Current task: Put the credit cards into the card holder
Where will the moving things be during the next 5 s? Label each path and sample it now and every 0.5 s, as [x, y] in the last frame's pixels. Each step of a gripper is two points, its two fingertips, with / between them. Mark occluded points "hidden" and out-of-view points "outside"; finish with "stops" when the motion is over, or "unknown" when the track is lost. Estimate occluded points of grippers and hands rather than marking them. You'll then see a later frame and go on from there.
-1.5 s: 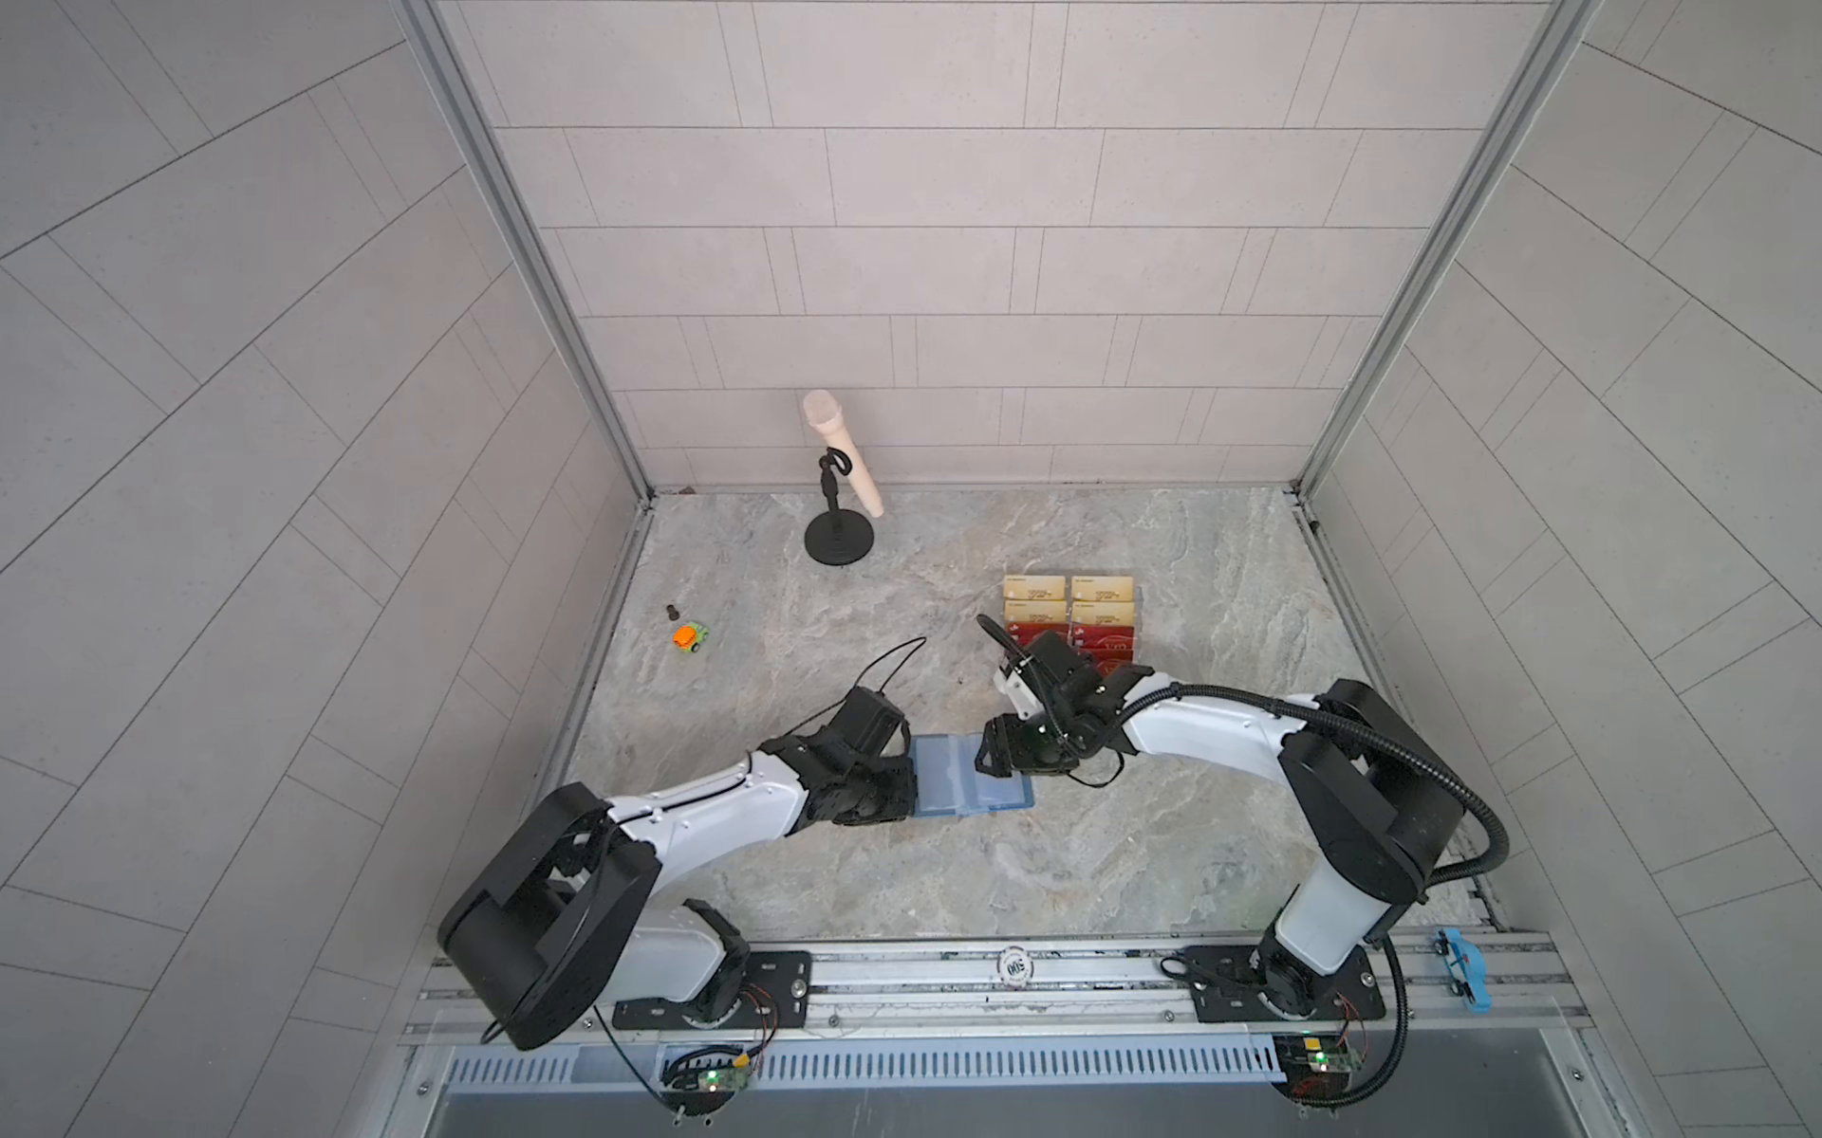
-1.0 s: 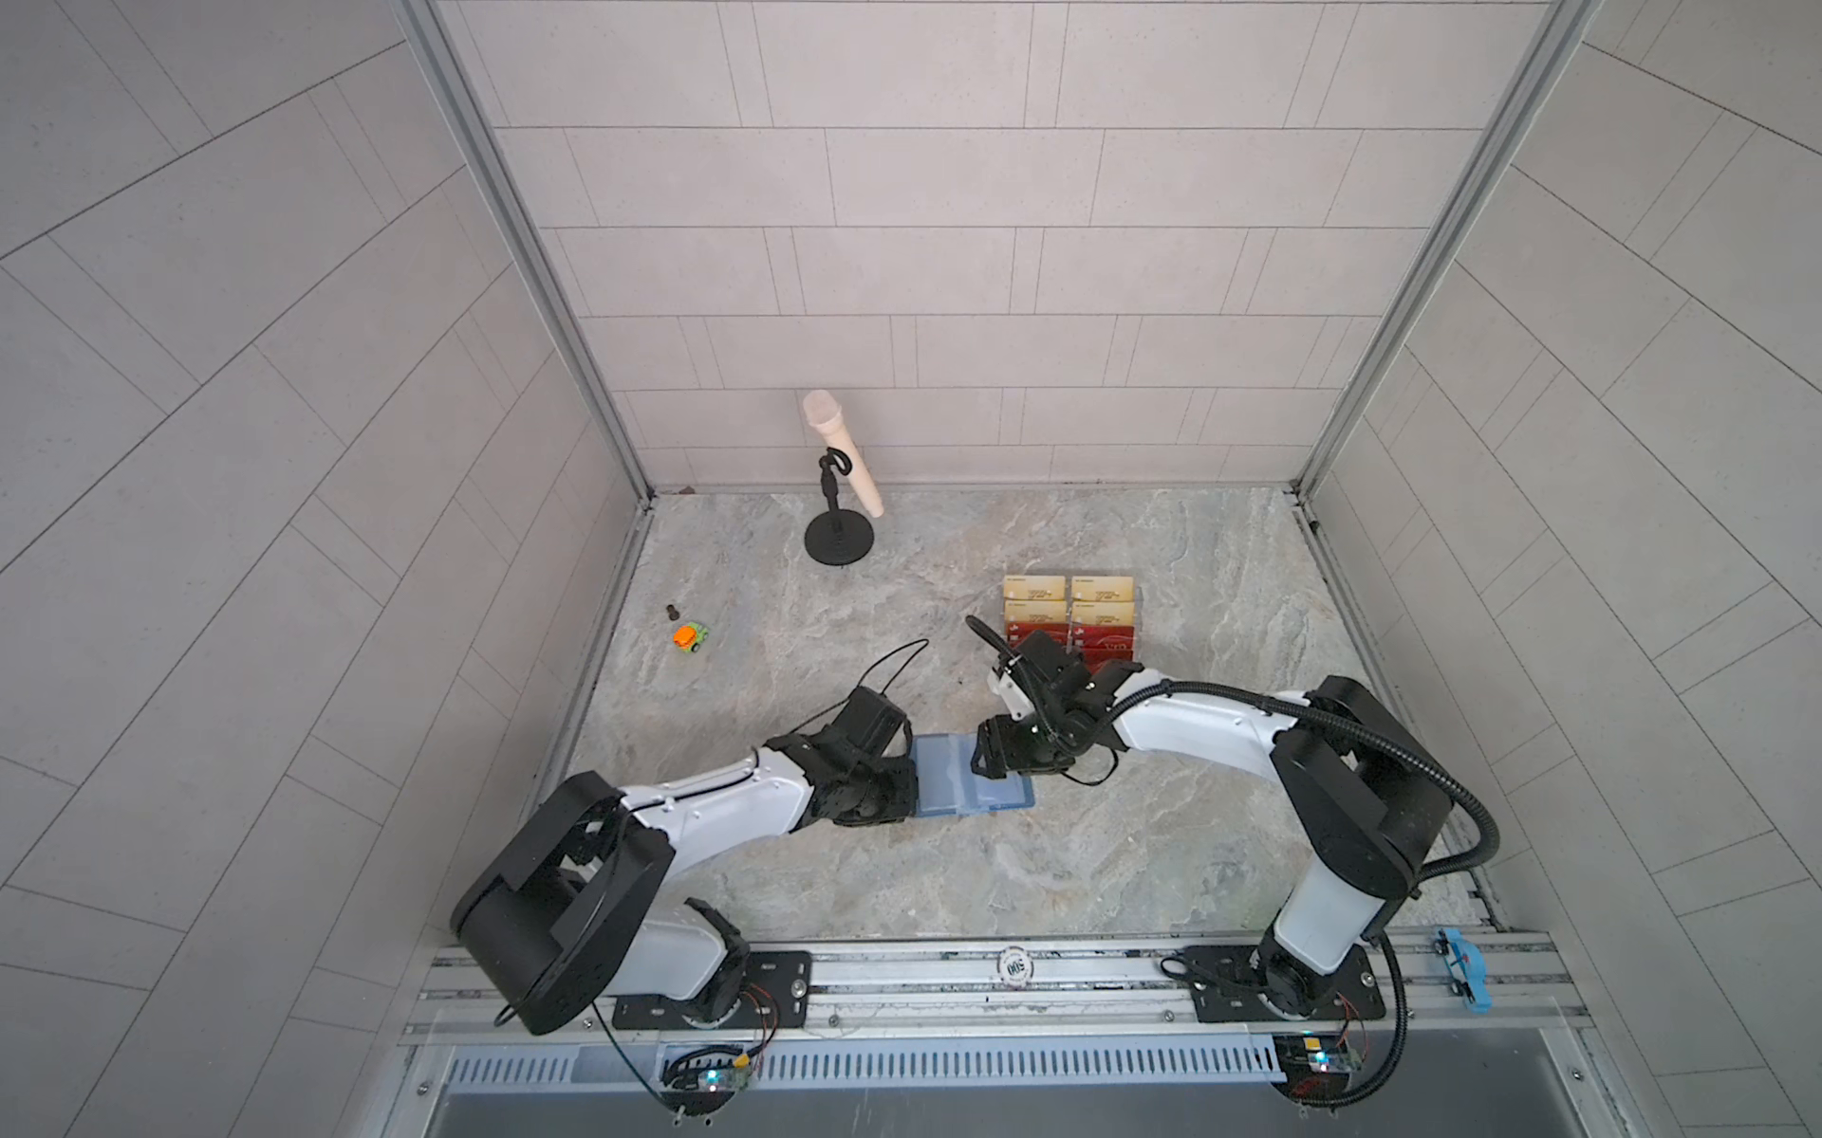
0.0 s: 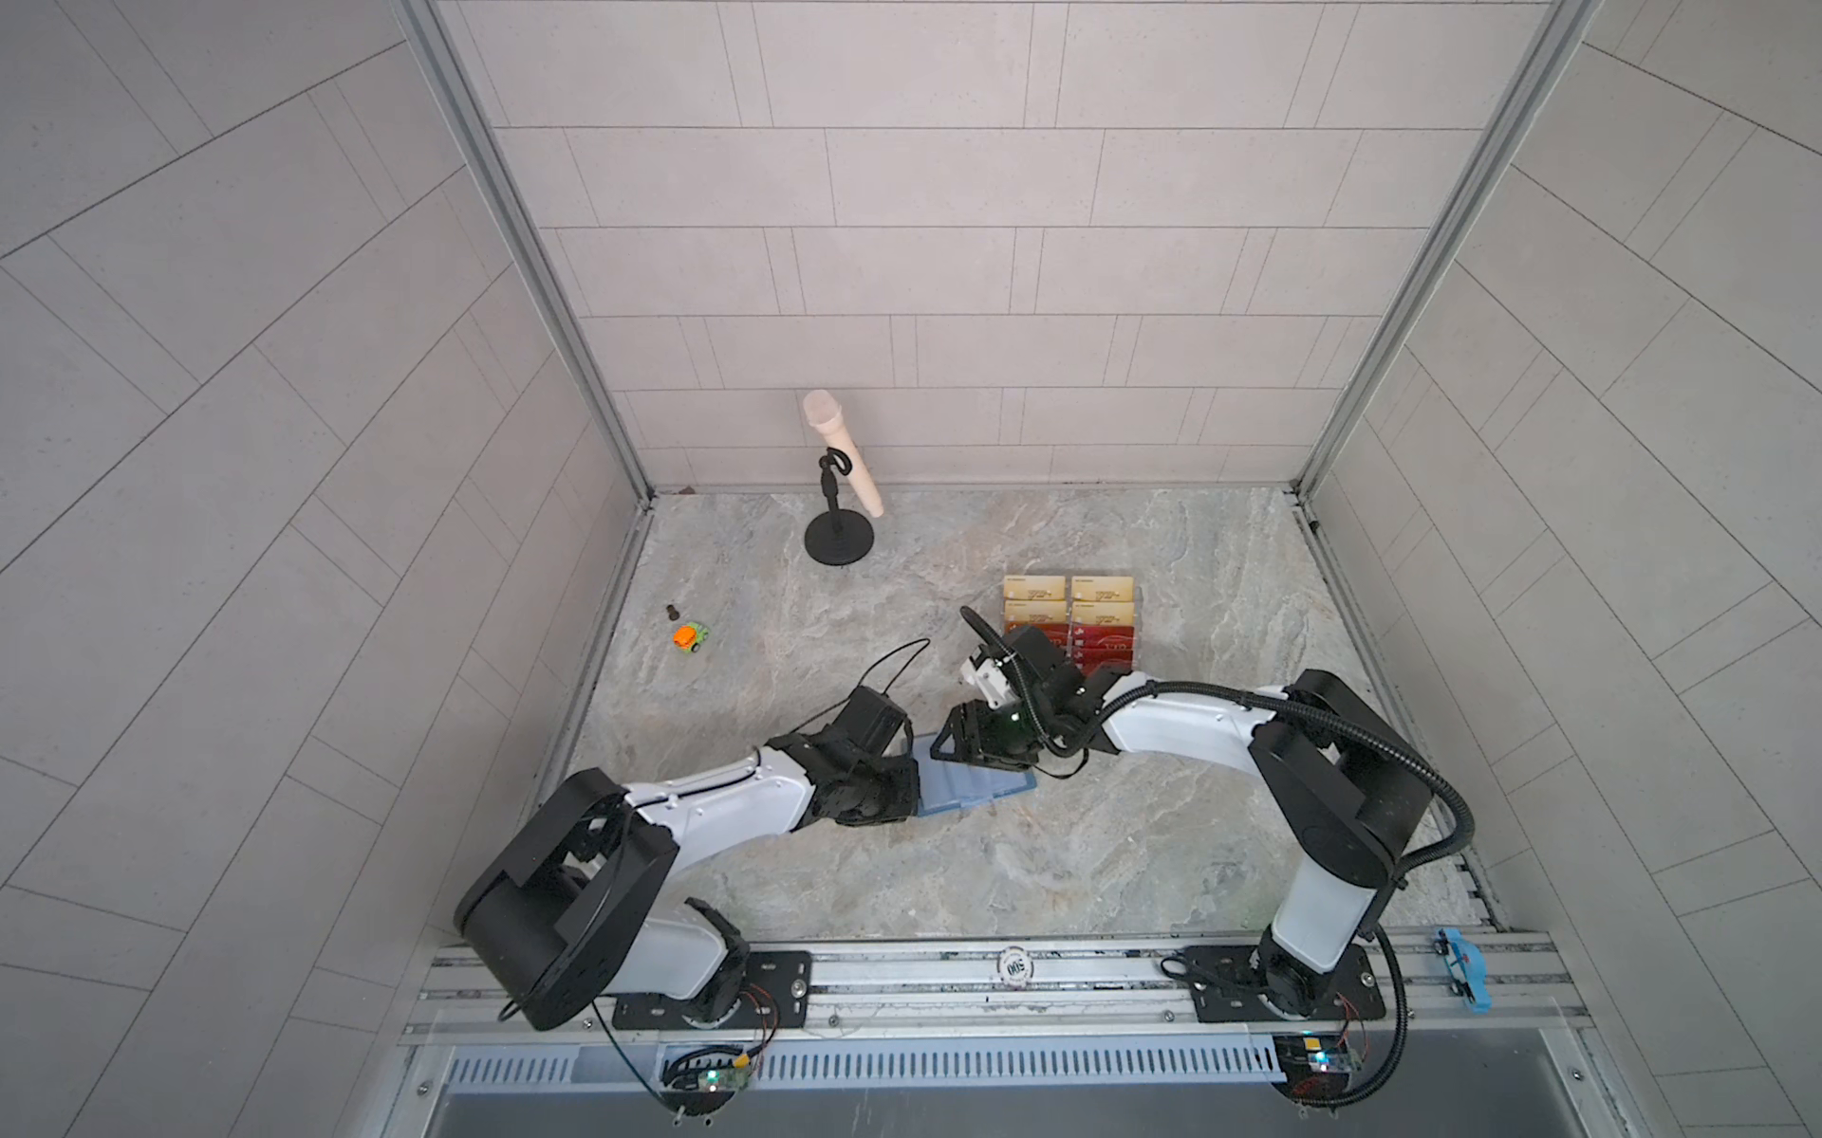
left gripper: [917, 805]/[917, 788] [931, 785]/[932, 770] [945, 765]/[948, 751] [932, 774]/[932, 760] [917, 774]/[917, 760] stops
right gripper: [931, 748]/[939, 760] [942, 735]/[952, 745] [954, 723]/[965, 731] [969, 743]/[979, 754] [968, 751]/[976, 760] [951, 751]/[962, 760] [928, 745]/[939, 754] [955, 723]/[964, 734] [971, 745]/[982, 754] [971, 757]/[982, 768] [955, 761]/[967, 770]

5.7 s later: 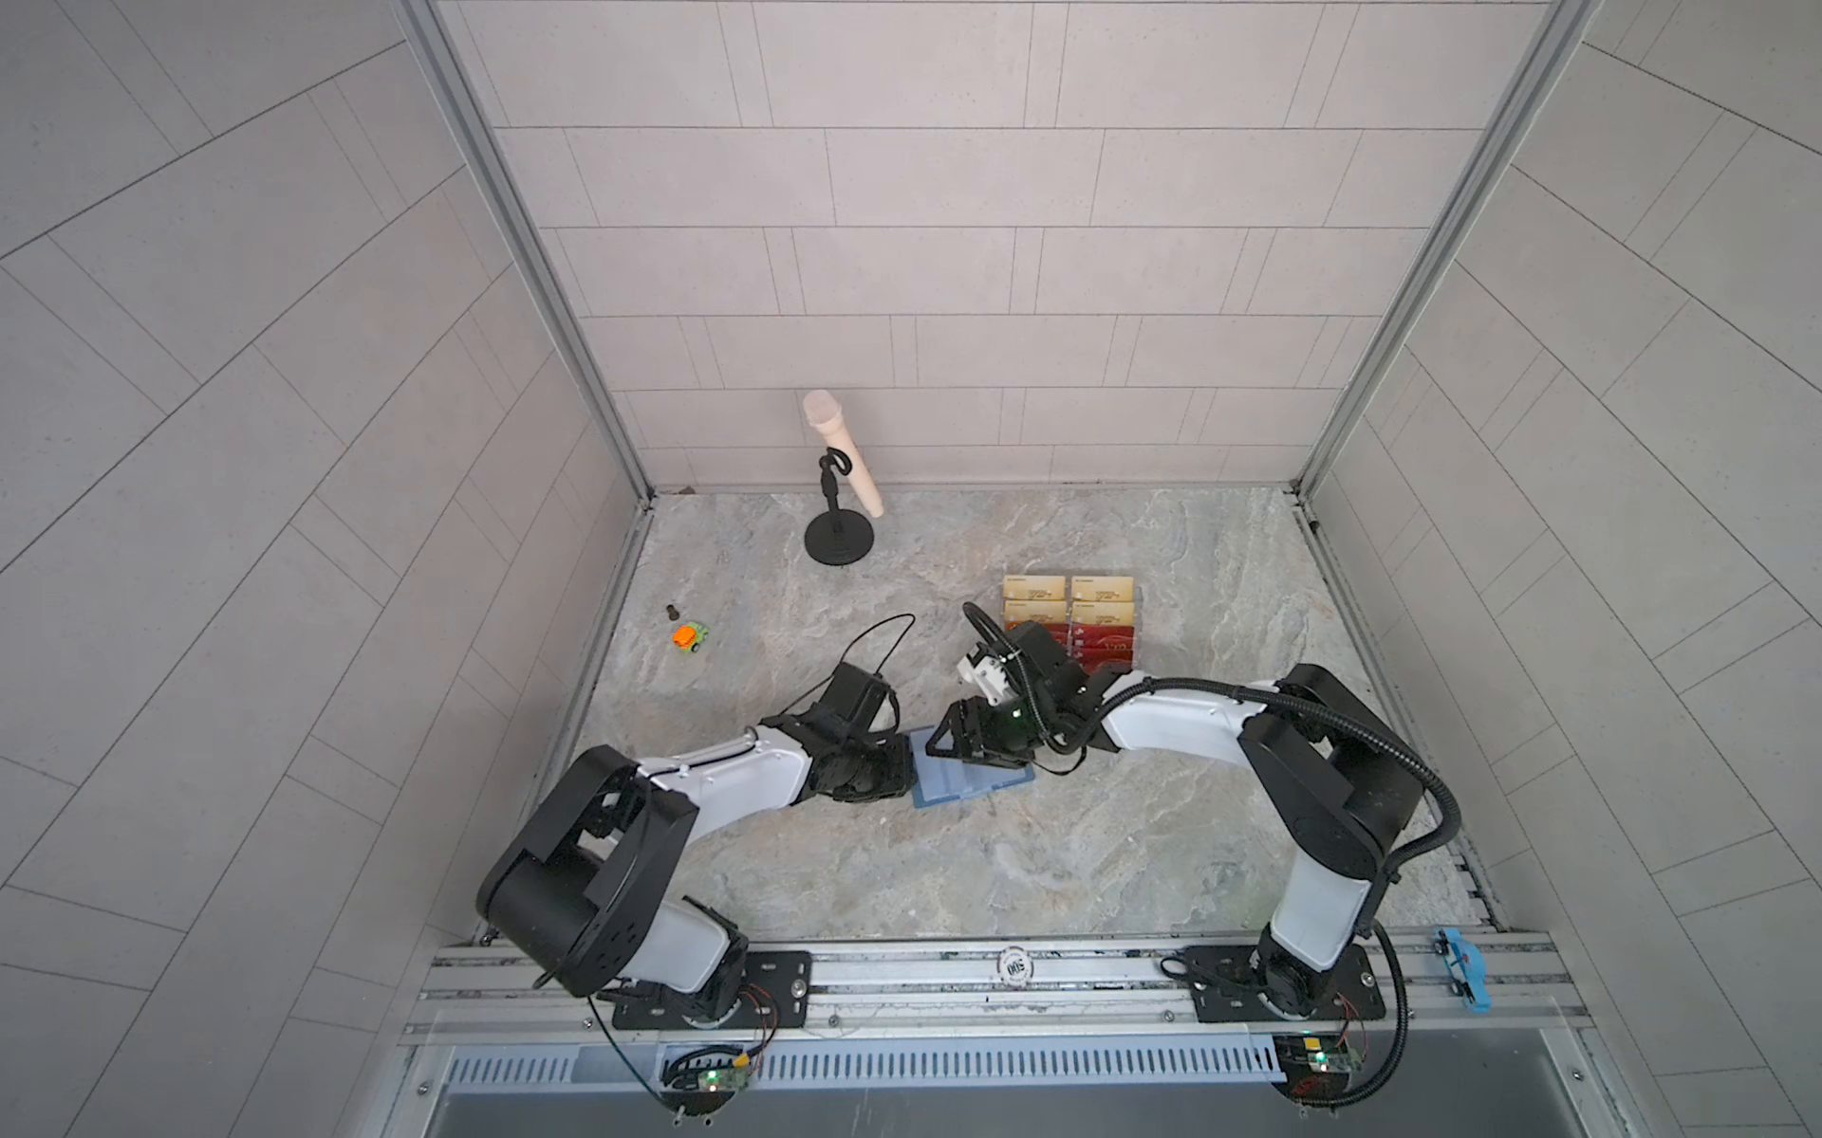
left gripper: [914, 788]/[914, 774] [922, 756]/[925, 743] [938, 756]/[941, 744] [951, 765]/[954, 753] [939, 773]/[942, 762] [939, 766]/[943, 754] [935, 746]/[941, 734] [919, 749]/[925, 735] stops
right gripper: [925, 748]/[937, 757] [919, 740]/[930, 751] [925, 729]/[936, 740] [961, 737]/[971, 746] [978, 758]/[987, 766] [975, 766]/[987, 775] [951, 692]/[963, 703] [967, 707]/[978, 715] [975, 714]/[986, 722] [981, 707]/[993, 716] [991, 632]/[1002, 640]

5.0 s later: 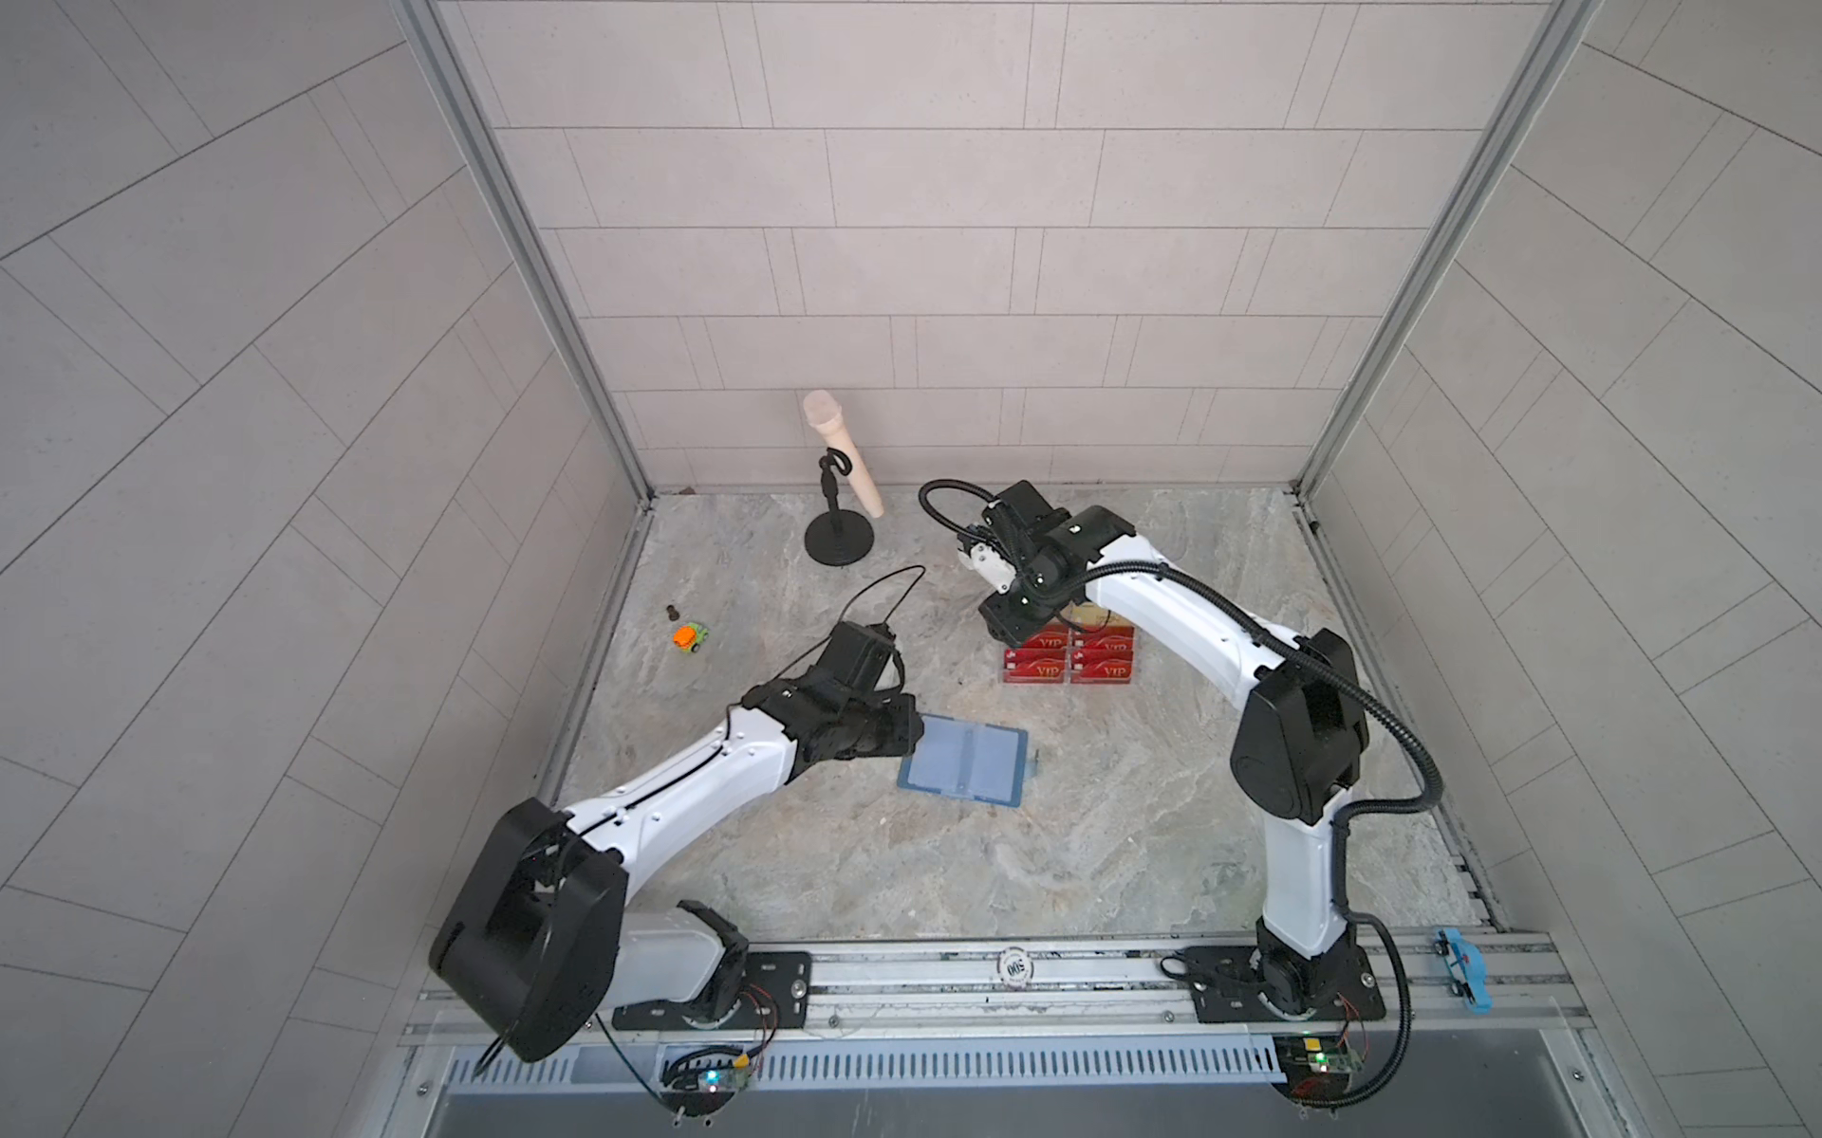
right gripper: [991, 632]/[1002, 640] [1019, 646]/[1031, 654] [1025, 650]/[1036, 659] [1021, 654]/[1032, 662] [1018, 658]/[1029, 667] [1016, 661]/[1028, 669] stops

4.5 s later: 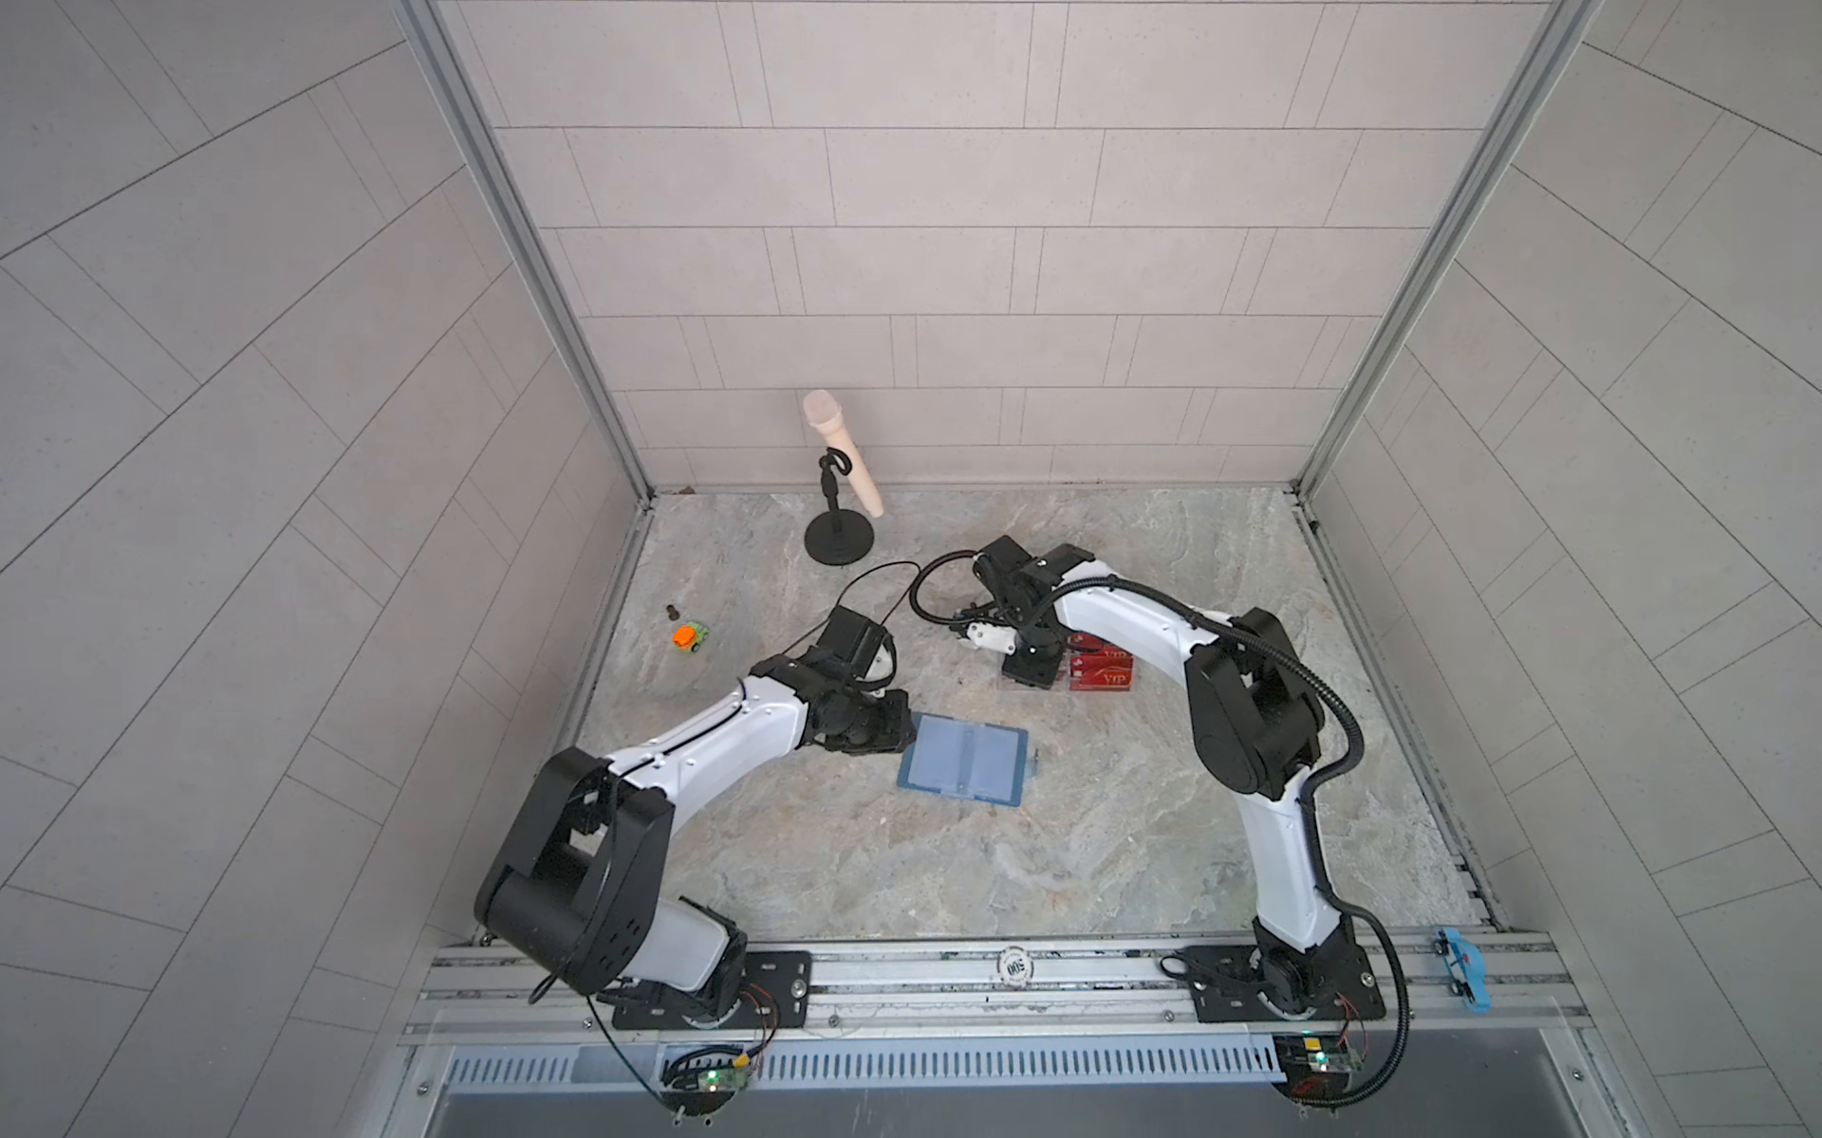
red credit card: hidden hidden hidden hidden [1008, 640] [998, 670] [1006, 716] [1010, 708] [1008, 704] [1003, 710] [995, 727]
left gripper: [911, 745]/[914, 731] [910, 747]/[913, 732] [908, 748]/[911, 734] [908, 734]/[912, 719] [908, 716]/[914, 700] [911, 728]/[918, 711] [916, 762]/[919, 744] [924, 783]/[927, 768] stops
right gripper: [1016, 674]/[1028, 683] [1018, 674]/[1029, 683] [1019, 674]/[1030, 683] [1016, 660]/[1027, 670] [1011, 642]/[1023, 654] [1005, 669]/[1015, 680] [1010, 711]/[1019, 723] [1011, 703]/[1019, 714] [1008, 698]/[1016, 709] [1003, 704]/[1012, 716] [995, 721]/[1004, 731]

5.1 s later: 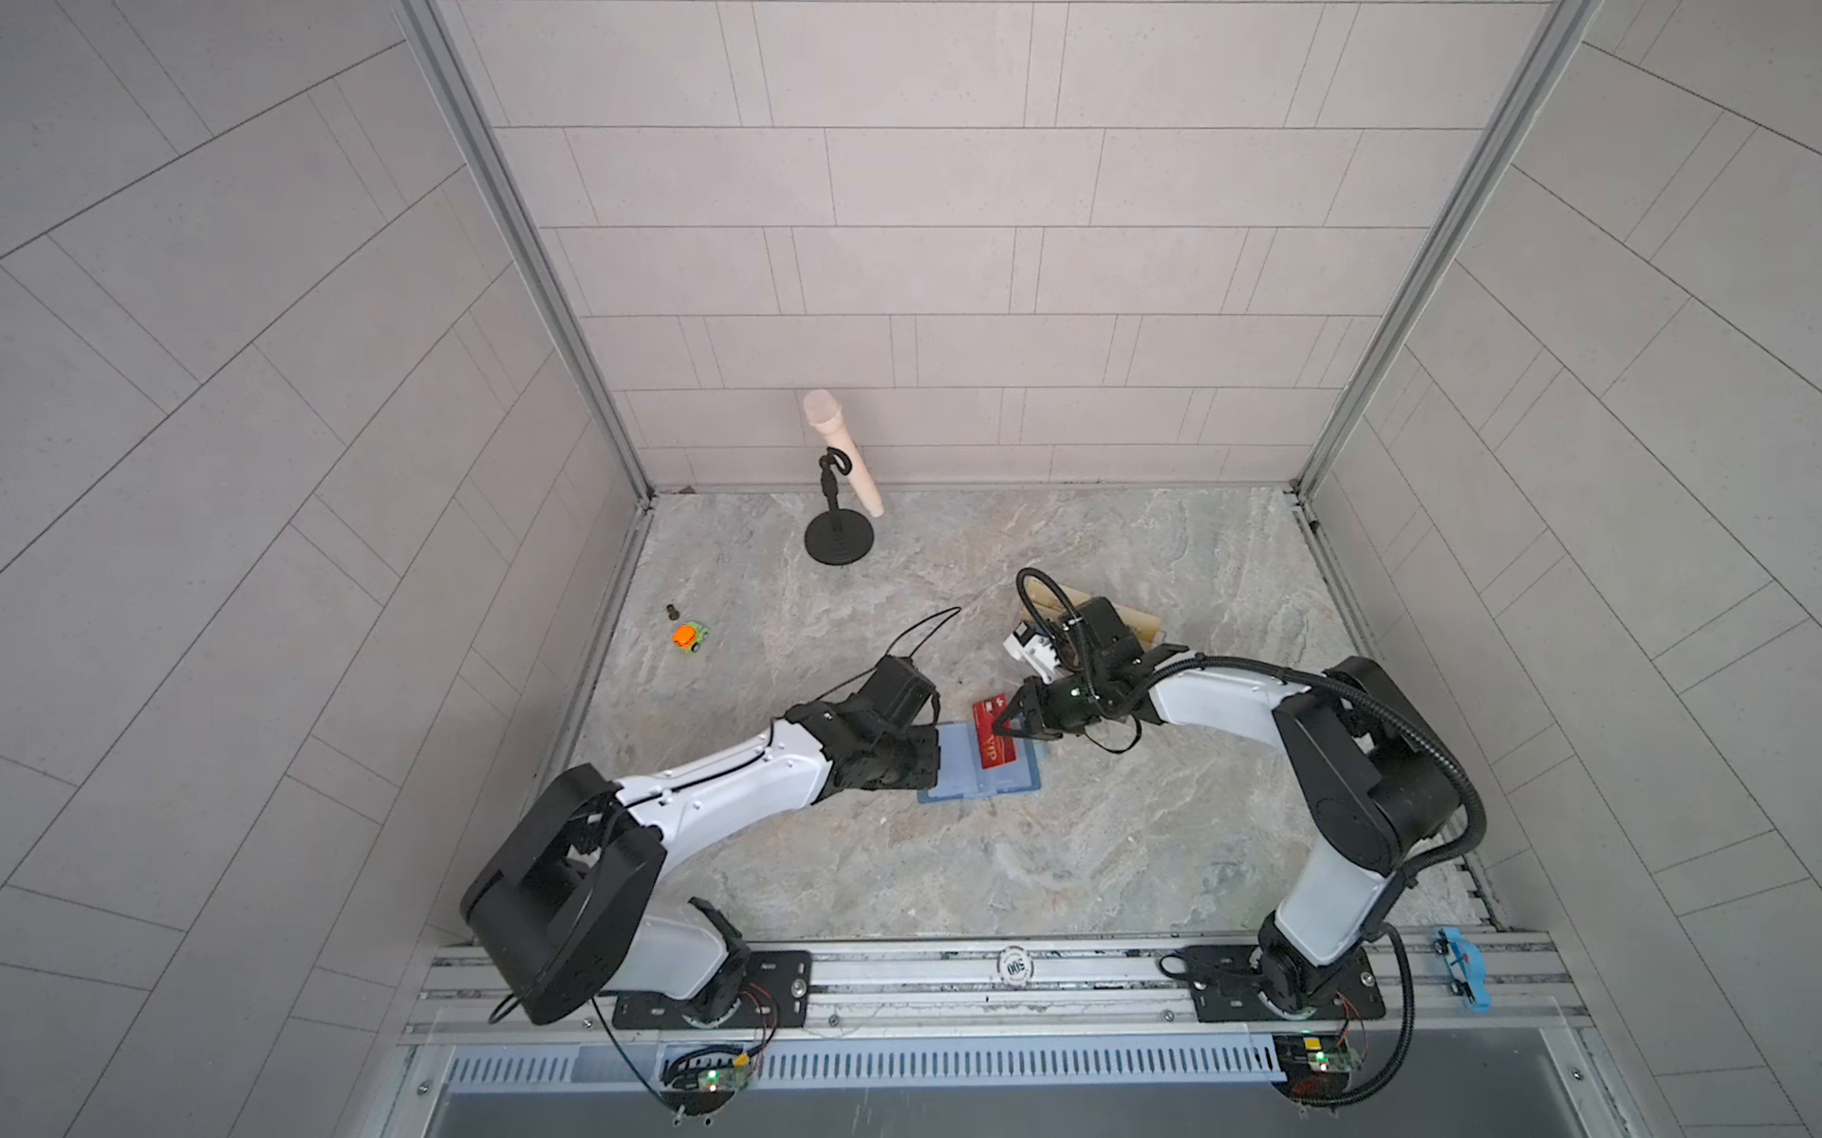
right gripper: [994, 725]/[1002, 734] [985, 725]/[994, 734] [988, 731]/[996, 740] [988, 731]/[996, 740] [988, 737]/[996, 746] [989, 743]/[998, 751] [988, 745]/[997, 753] [984, 745]/[993, 754] [982, 747]/[991, 756] stops

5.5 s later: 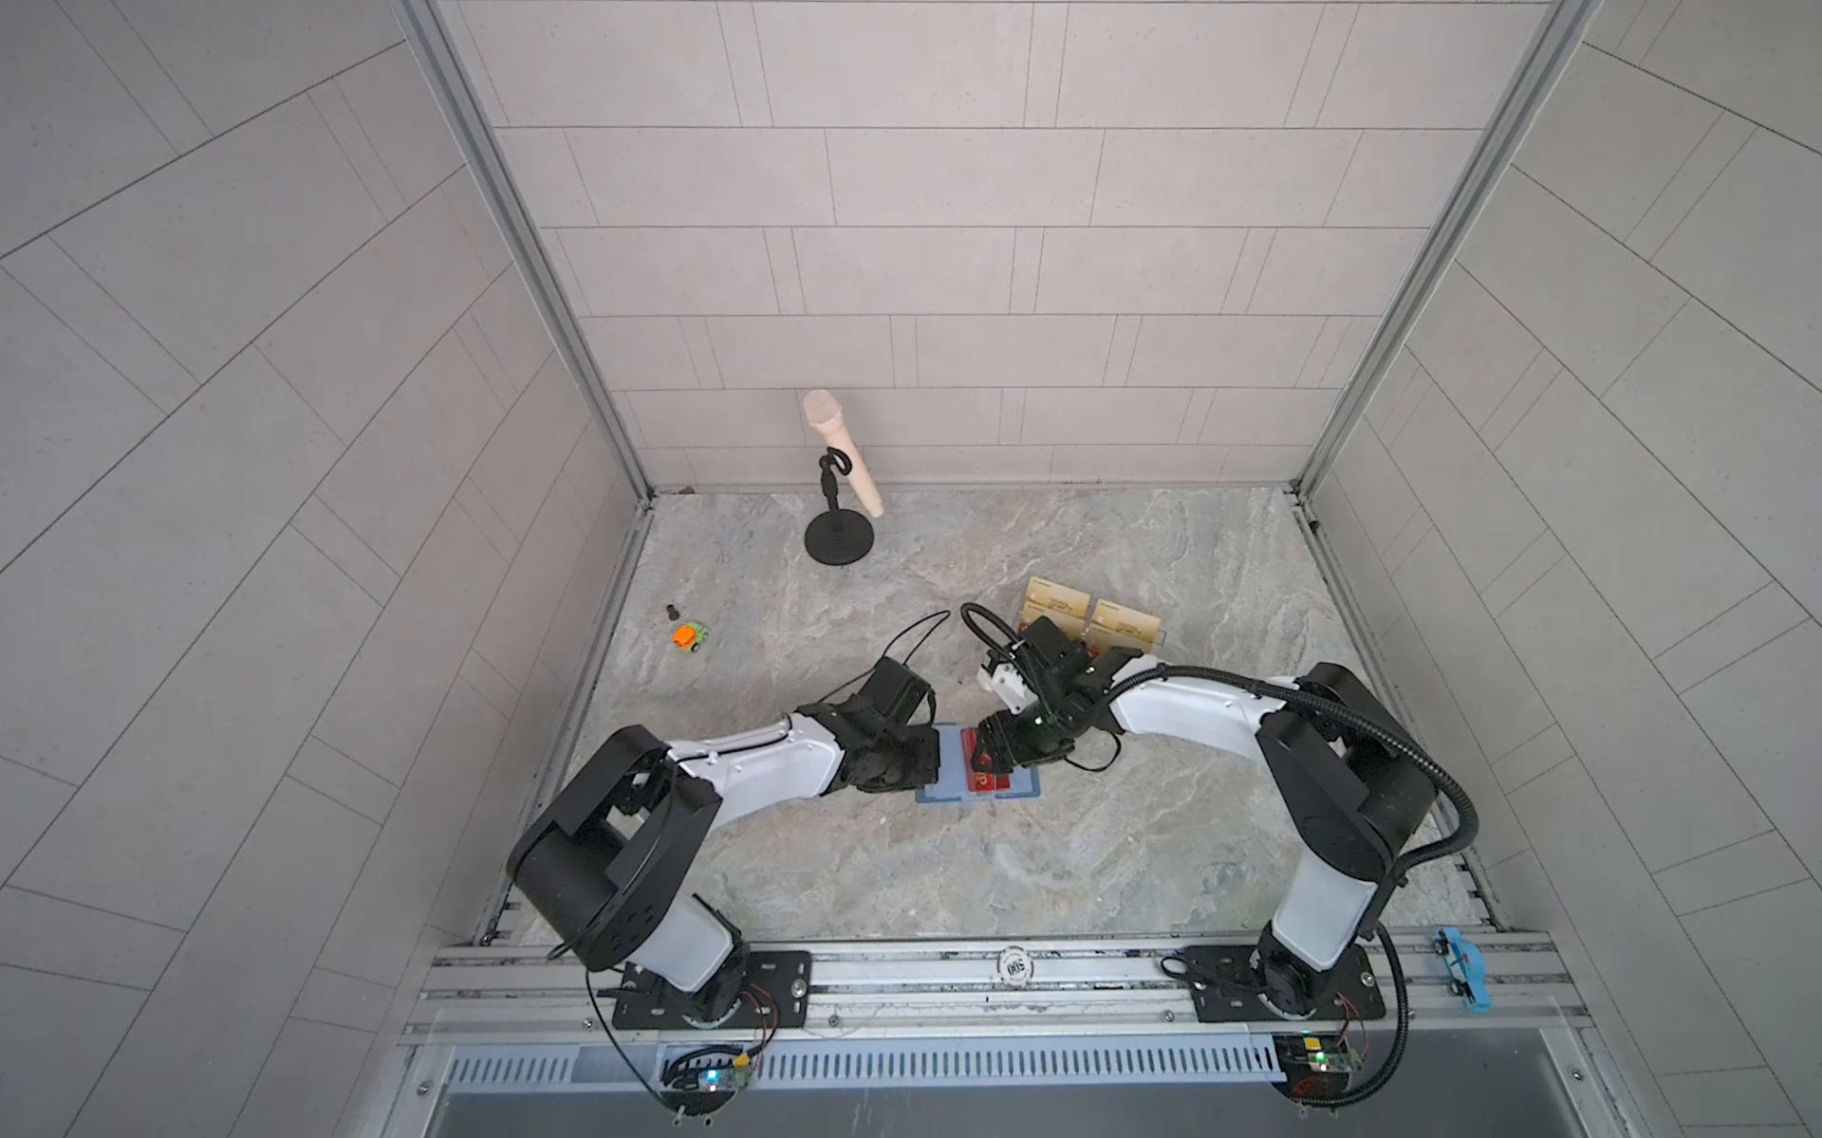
left gripper: [934, 780]/[937, 765] [920, 778]/[923, 764] [918, 777]/[920, 762] [920, 777]/[920, 762] [921, 774]/[922, 760] [931, 762]/[937, 748] [991, 756]/[996, 743] stops
right gripper: [974, 762]/[985, 771] [962, 763]/[974, 772] [949, 761]/[961, 769] [941, 762]/[953, 771] [947, 760]/[958, 769] [982, 748]/[994, 757] [1020, 766]/[1031, 774] stops

